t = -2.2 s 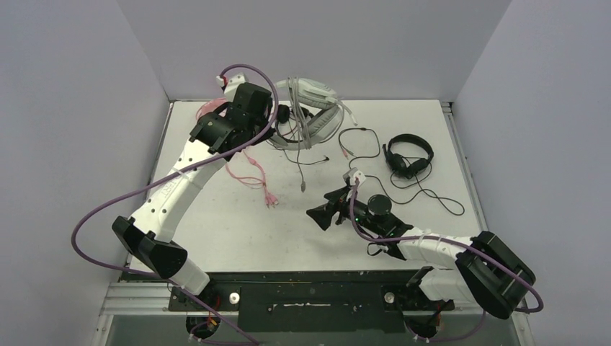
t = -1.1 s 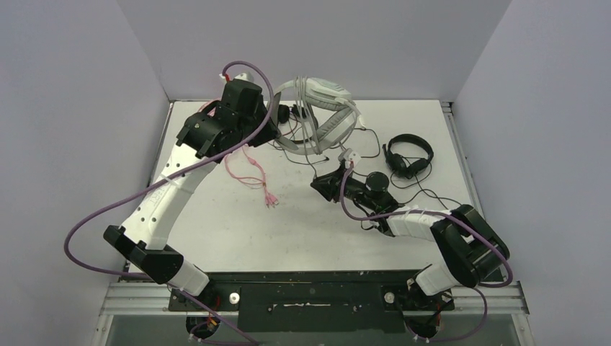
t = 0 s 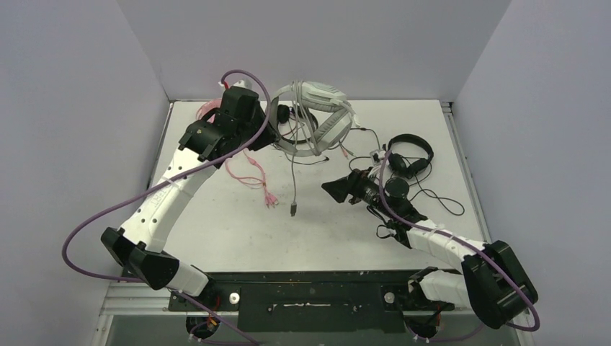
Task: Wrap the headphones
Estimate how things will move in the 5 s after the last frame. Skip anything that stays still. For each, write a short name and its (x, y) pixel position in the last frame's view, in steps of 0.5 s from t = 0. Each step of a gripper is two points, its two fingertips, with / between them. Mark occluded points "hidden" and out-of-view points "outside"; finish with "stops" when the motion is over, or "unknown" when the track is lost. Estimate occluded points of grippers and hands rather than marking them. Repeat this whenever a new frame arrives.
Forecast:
white headphones: (312, 118) (315, 120) (320, 123) (321, 123) (323, 123) (324, 123) (324, 125) (322, 132) (311, 133) (320, 140) (326, 166)
robot's left gripper: (276, 137)/(279, 136) (280, 140)/(283, 138) (284, 141)/(287, 140) (286, 140)/(289, 139) (286, 140)/(289, 139) (287, 140)/(290, 139) (289, 142)/(292, 141) (284, 149)/(287, 148) (270, 147)/(273, 146) (284, 150)/(287, 149) (289, 168)/(291, 168)
robot's right gripper: (323, 184)/(336, 182) (328, 176)/(330, 195) (311, 182)/(308, 203) (302, 173)/(298, 194) (303, 168)/(297, 188) (305, 164)/(299, 183) (307, 165)/(304, 173) (317, 166)/(317, 167) (327, 175)/(327, 177) (333, 164)/(332, 166) (326, 167)/(326, 168)

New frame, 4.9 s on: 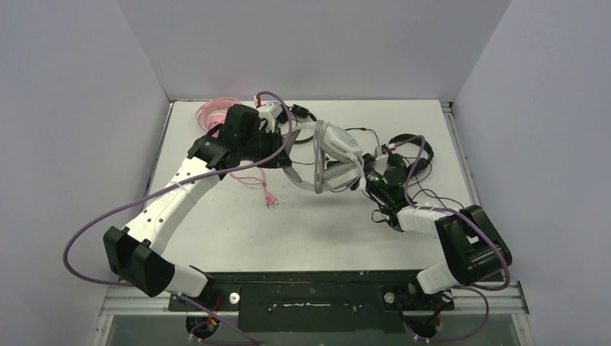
white headphones: (325, 158) (328, 191) (332, 217) (319, 232) (310, 233) (307, 225) (306, 224) (306, 224) (288, 227) (268, 228) (249, 229)
robot's left gripper: (288, 163)/(291, 164) (294, 185)/(297, 186) (302, 207)/(305, 209) (294, 210)/(296, 213) (288, 208)/(289, 211) (276, 179)/(292, 198) (318, 181)/(323, 183) (349, 210)/(353, 211) (323, 220)/(335, 225) (270, 218)/(286, 229) (290, 241)/(300, 249)
robot's right gripper: (329, 163)/(329, 164) (327, 188)/(328, 188) (337, 217)/(339, 217) (345, 212)/(350, 214) (359, 202)/(369, 206) (360, 197)/(373, 201) (376, 184)/(391, 188) (397, 178)/(413, 185) (397, 180)/(413, 187) (392, 178)/(409, 184) (391, 176)/(408, 182)

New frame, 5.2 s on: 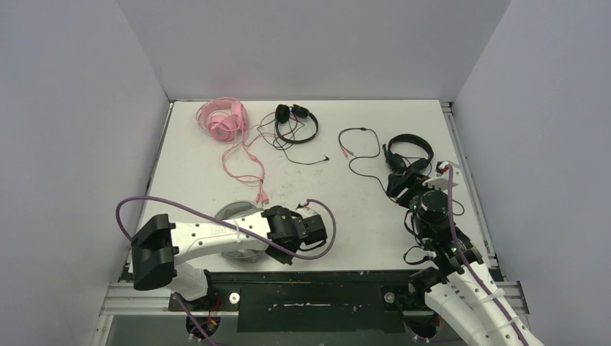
white headphones: (241, 229) (228, 221) (191, 201) (177, 194) stops
pink headphones: (222, 119) (222, 119) (222, 119) (222, 119) (222, 119) (223, 119) (226, 121) (245, 146) (279, 182) (292, 194) (288, 193)
robot's left gripper: (277, 256)/(278, 257) (260, 242)/(262, 242) (219, 210)/(220, 210) (207, 191)/(212, 189) (198, 136)/(224, 123) (186, 115)/(205, 98) (200, 131)/(207, 123) (221, 163)/(223, 161) (258, 204)/(261, 202) (268, 212)/(285, 199) (228, 191)/(256, 182)
robot's right gripper: (391, 175)/(408, 182) (390, 175)/(407, 182) (384, 175)/(401, 180) (382, 176)/(399, 181) (379, 174)/(397, 179) (377, 174)/(394, 179) (373, 173)/(390, 178) (378, 173)/(395, 178) (373, 178)/(390, 183) (355, 188)/(377, 191) (352, 188)/(375, 191)

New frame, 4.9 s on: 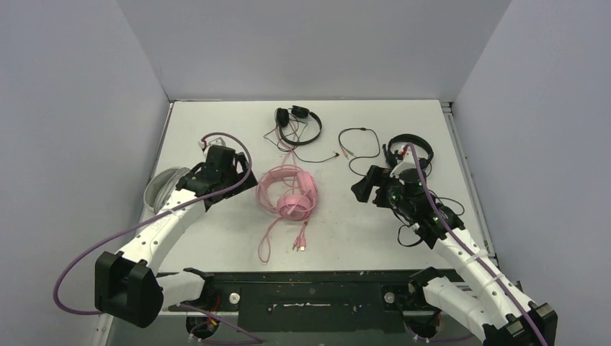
pink headphones: (288, 193) (288, 193) (290, 192) (291, 191) (277, 174) (278, 143) (285, 132) (293, 127) (302, 122) (296, 94) (276, 55)
robot's left gripper: (228, 193)/(254, 182) (244, 191)/(269, 195) (254, 178)/(276, 185) (263, 184)/(264, 184) (237, 162)/(239, 163) (233, 135)/(235, 135) (253, 133)/(255, 133) (269, 134)/(270, 134) (272, 132)/(274, 132) (262, 94)/(263, 93) (235, 63)/(237, 62)
robot's right gripper: (353, 188)/(376, 190) (351, 186)/(375, 188) (350, 185)/(373, 187) (350, 184)/(374, 186) (350, 184)/(374, 185) (337, 181)/(359, 172) (323, 180)/(341, 164) (324, 173)/(326, 172) (328, 177)/(344, 161) (326, 160)/(351, 142) (345, 172)/(372, 161)

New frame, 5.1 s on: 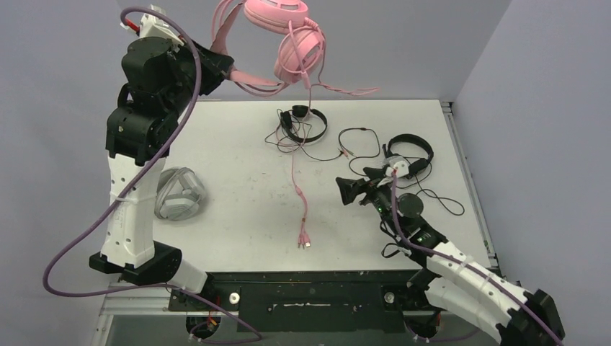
pink headphones: (270, 44) (203, 46) (189, 47) (176, 49) (178, 52) (173, 54) (154, 56) (133, 59) (122, 62) (172, 47) (205, 31)
robot's left gripper: (228, 60)/(230, 58) (146, 74)/(148, 72) (125, 79)/(127, 77) (124, 78)/(126, 75) (128, 83)/(130, 81) (123, 81)/(126, 78) (106, 79)/(109, 76) (60, 95)/(63, 92) (59, 99)/(62, 96) (149, 84)/(152, 82) (143, 46)/(146, 44)
robot's right gripper: (337, 178)/(364, 168) (312, 159)/(334, 150) (285, 146)/(301, 130) (272, 141)/(272, 140) (287, 49)/(289, 47) (281, 136)/(282, 135) (305, 196)/(320, 188) (315, 157)/(338, 150) (304, 174)/(323, 159) (295, 196)/(311, 170) (306, 225)/(318, 196)

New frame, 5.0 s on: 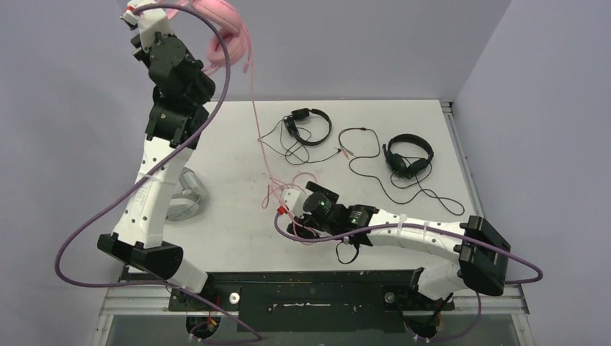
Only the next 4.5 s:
pink headphones: (205, 31) (167, 18) (134, 31) (133, 55) (136, 71) (143, 70) (175, 76) (217, 83) (266, 108) (280, 153)
small black headphones: (307, 127) (307, 127) (307, 127) (307, 127) (307, 127) (322, 122) (341, 114) (346, 113) stops
robot's left gripper: (144, 48)/(147, 46) (48, 30)/(51, 26) (63, 67)/(65, 63) (70, 103)/(72, 99) (82, 107)/(85, 103) (88, 105)/(90, 101) (120, 100)/(123, 98) (165, 95)/(168, 93) (232, 120)/(234, 119) (247, 172)/(249, 171)
robot's right gripper: (305, 225)/(318, 196) (335, 201)/(355, 180) (335, 169)/(361, 157) (288, 137)/(311, 125) (281, 156)/(299, 141) (308, 137)/(330, 129) (328, 121)/(352, 113) (302, 142)/(324, 124) (319, 131)/(344, 114) (331, 161)/(355, 150)

